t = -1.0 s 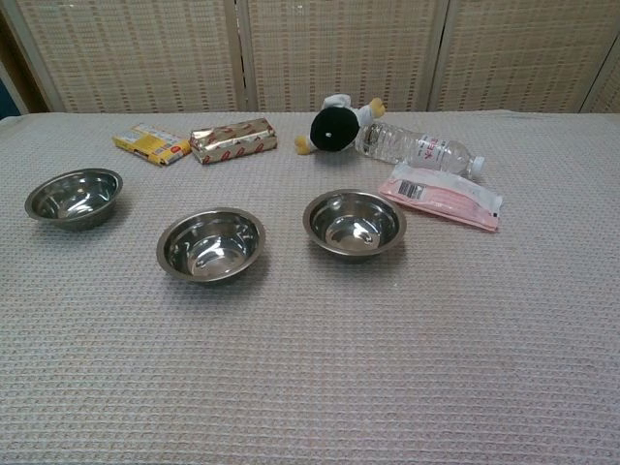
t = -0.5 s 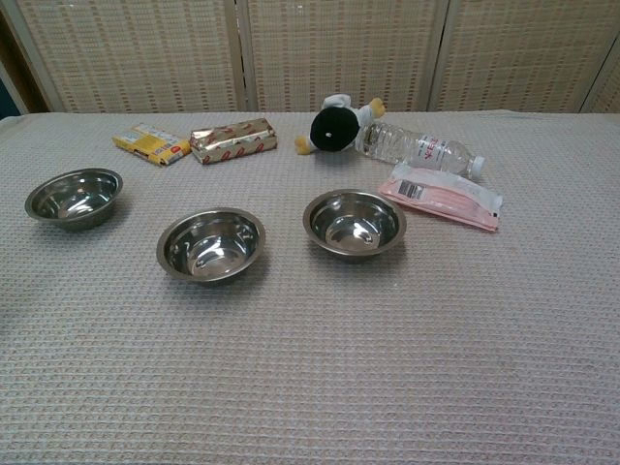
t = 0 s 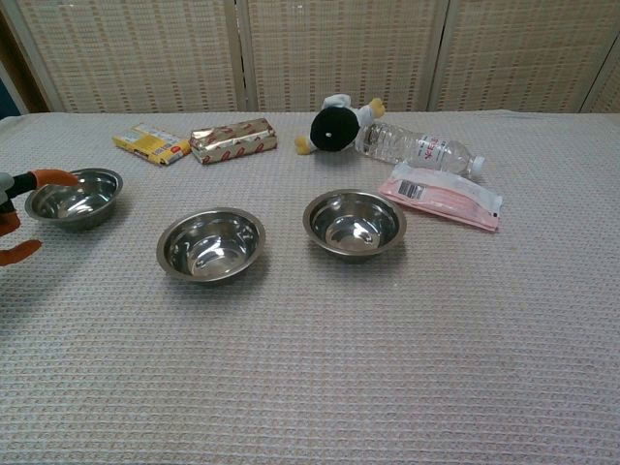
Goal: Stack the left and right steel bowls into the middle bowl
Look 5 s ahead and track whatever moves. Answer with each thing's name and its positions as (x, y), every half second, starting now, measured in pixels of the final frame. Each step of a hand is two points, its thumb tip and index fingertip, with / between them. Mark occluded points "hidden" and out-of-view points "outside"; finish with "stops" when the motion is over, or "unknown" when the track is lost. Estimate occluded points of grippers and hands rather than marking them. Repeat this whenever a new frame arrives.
steel bowl: (75, 199) (81, 199) (112, 194) (157, 183) (202, 214) (225, 236) stops
steel bowl: (211, 246) (211, 246) (211, 246) (211, 246) (216, 244) (225, 240) stops
steel bowl: (355, 225) (355, 225) (355, 225) (355, 225) (355, 225) (355, 225) (355, 225) (352, 223) (341, 215) (306, 174) (218, 217)
left robot hand: (41, 243)/(77, 181) (59, 229)/(80, 205) (67, 173)/(83, 178) (107, 147)/(126, 154) (162, 189)/(184, 173) (162, 229)/(190, 167) (33, 217)/(47, 176) outside outside outside outside
right robot hand: outside outside outside outside outside outside (618, 247)/(589, 180) (465, 264)/(444, 223) (373, 256)/(370, 241) (319, 221)/(321, 211) (232, 249)/(229, 238)

